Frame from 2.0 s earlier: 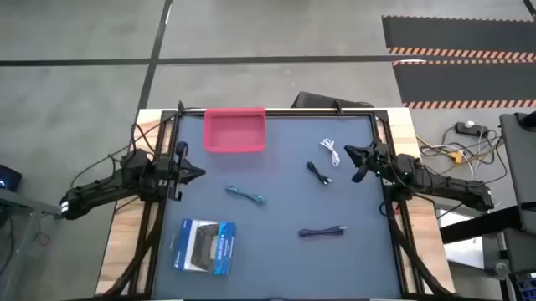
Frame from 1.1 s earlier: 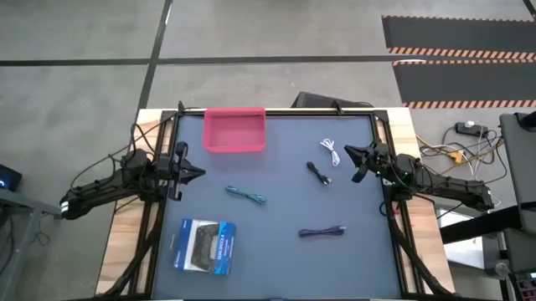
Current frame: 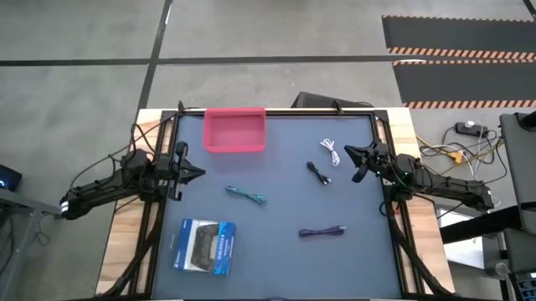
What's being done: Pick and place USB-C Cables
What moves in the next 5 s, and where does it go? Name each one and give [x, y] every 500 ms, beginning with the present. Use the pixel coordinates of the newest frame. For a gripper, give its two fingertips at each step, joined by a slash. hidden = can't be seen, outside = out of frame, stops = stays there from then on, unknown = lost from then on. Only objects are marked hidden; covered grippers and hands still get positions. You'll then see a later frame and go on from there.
robot's left gripper: [207, 173]/[207, 173] [207, 173]/[207, 173] [207, 173]/[207, 173] [176, 159]/[176, 159] [148, 153]/[148, 153] [177, 117]/[176, 117] [215, 113]/[215, 113] [235, 131]/[235, 131] [234, 134]/[234, 134] [232, 131]/[232, 131] [229, 127]/[229, 127]
robot's right gripper: [342, 150]/[342, 150] [343, 148]/[343, 148] [357, 130]/[357, 130] [365, 120]/[365, 120] [357, 109]/[357, 109] [347, 106]/[347, 106] [337, 105]/[337, 105] [321, 140]/[321, 140] [329, 161]/[329, 161] [320, 161]/[320, 161] [315, 166]/[322, 162]

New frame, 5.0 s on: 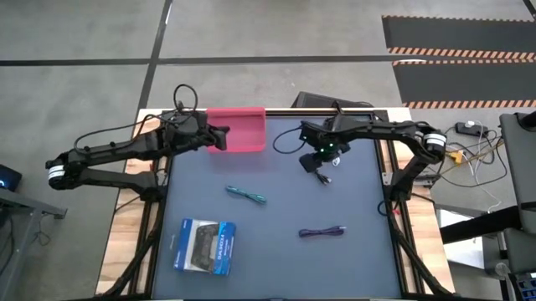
black bundled cable: [318, 173] [318, 173] [317, 173] [315, 172] [292, 149] [278, 119] [269, 115] [260, 119] [260, 123] [257, 131] [255, 135]
robot's left gripper: [229, 127]/[229, 127] [228, 125]/[228, 125] [228, 123]/[228, 123] [228, 123]/[228, 123] [231, 111]/[232, 111] [233, 103]/[233, 103] [239, 116]/[239, 117] [243, 120]/[244, 124] [261, 131]/[263, 138] [263, 132]/[264, 139] [263, 134]/[264, 139]
robot's right gripper: [315, 166]/[322, 162] [309, 172]/[317, 168] [310, 173]/[314, 171] [310, 171]/[311, 170] [286, 145]/[287, 144] [274, 111]/[275, 110] [265, 107]/[266, 106] [258, 114]/[258, 113] [256, 118]/[256, 117] [253, 130]/[253, 130] [252, 131]/[252, 130]

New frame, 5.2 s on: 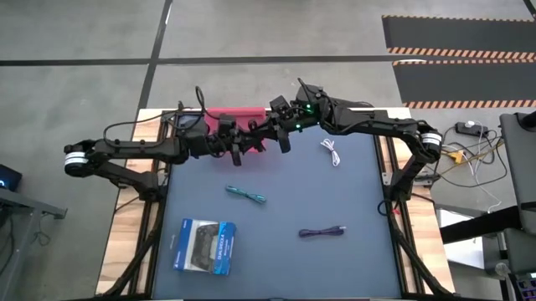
black bundled cable: [255, 135] [255, 136] [248, 135] [232, 132] [223, 127] [220, 125] [220, 126] [221, 129] stops
robot's left gripper: [264, 136]/[264, 138] [264, 137]/[264, 138] [259, 141]/[259, 141] [233, 131]/[234, 132] [229, 129]/[229, 130] [222, 125]/[223, 126] [223, 126]/[224, 126] [223, 130]/[224, 131] [222, 130]/[225, 131] [221, 129]/[226, 130] [222, 113]/[227, 115]
robot's right gripper: [252, 131]/[252, 130] [253, 129]/[252, 124] [264, 115]/[265, 109] [280, 102]/[282, 96] [288, 104]/[290, 99] [292, 108]/[294, 103] [292, 107]/[294, 102] [293, 108]/[294, 103] [293, 109]/[295, 104] [293, 110]/[296, 105] [297, 107]/[301, 103]

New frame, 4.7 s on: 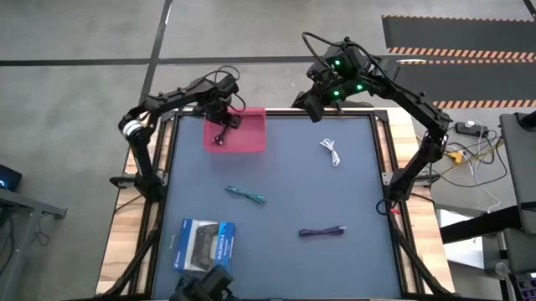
white bundled cable: [331, 151] [331, 151] [331, 151] [331, 151] [331, 151] [332, 151] [333, 151] [332, 149] [317, 132] [302, 115] [295, 109]
robot's left gripper: [221, 124]/[226, 126] [224, 107]/[228, 109] [232, 102]/[236, 104] [234, 104]/[238, 106] [234, 104]/[238, 106] [234, 104]/[238, 106] [238, 99]/[242, 102] [242, 100]/[246, 102] [243, 101]/[247, 104] [260, 106]/[262, 110] [276, 108]/[276, 112]
robot's right gripper: [295, 106]/[298, 102] [299, 111]/[303, 107] [315, 125]/[321, 123] [327, 141]/[335, 139] [330, 152]/[338, 151] [331, 157]/[339, 156] [334, 156]/[336, 156] [333, 154]/[334, 153] [317, 133]/[317, 133] [293, 114]/[293, 114] [289, 116]/[289, 115]

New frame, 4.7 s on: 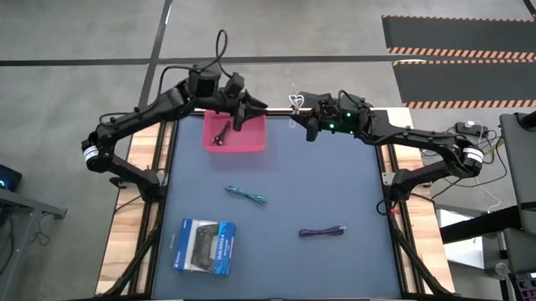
white bundled cable: [296, 109] [295, 110] [294, 110] [293, 111] [293, 112] [292, 113] [292, 114] [290, 115] [275, 120] [248, 117] [242, 117]
robot's left gripper: [266, 106]/[267, 110] [281, 107]/[281, 111] [285, 109]/[285, 113] [287, 110]/[287, 114] [291, 108]/[291, 111] [295, 111]/[295, 115] [295, 113]/[295, 114] [294, 114]/[294, 115] [277, 118]/[277, 119] [246, 114]/[246, 115] [242, 111]/[243, 111]
robot's right gripper: [291, 115]/[291, 114] [287, 118]/[287, 118] [287, 118]/[287, 118] [287, 118]/[287, 118] [287, 118]/[287, 118] [287, 119]/[287, 119] [287, 120]/[287, 119] [287, 120]/[288, 117] [298, 117]/[299, 113] [300, 112]/[302, 107] [300, 102]/[302, 97]

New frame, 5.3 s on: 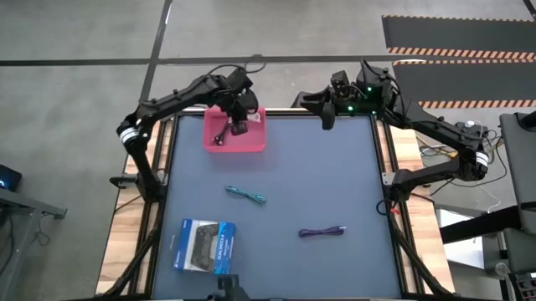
white bundled cable: [246, 117] [245, 123] [243, 129] [242, 133] [241, 138] stops
robot's left gripper: [246, 118]/[246, 119] [247, 124]/[247, 125] [245, 128]/[244, 129] [246, 129]/[246, 130] [242, 137]/[242, 139] [243, 138]/[243, 139] [242, 140]/[242, 142] [241, 137]/[241, 143] [241, 126]/[241, 133] [245, 127]/[246, 135] [241, 175]/[239, 183]
robot's right gripper: [301, 104]/[303, 99] [301, 108]/[304, 103] [301, 108]/[304, 103] [301, 108]/[304, 103] [302, 107]/[304, 102] [302, 107]/[304, 102] [302, 107]/[304, 102] [302, 108]/[305, 103] [303, 111]/[306, 108] [304, 128]/[307, 126] [304, 128]/[307, 125]

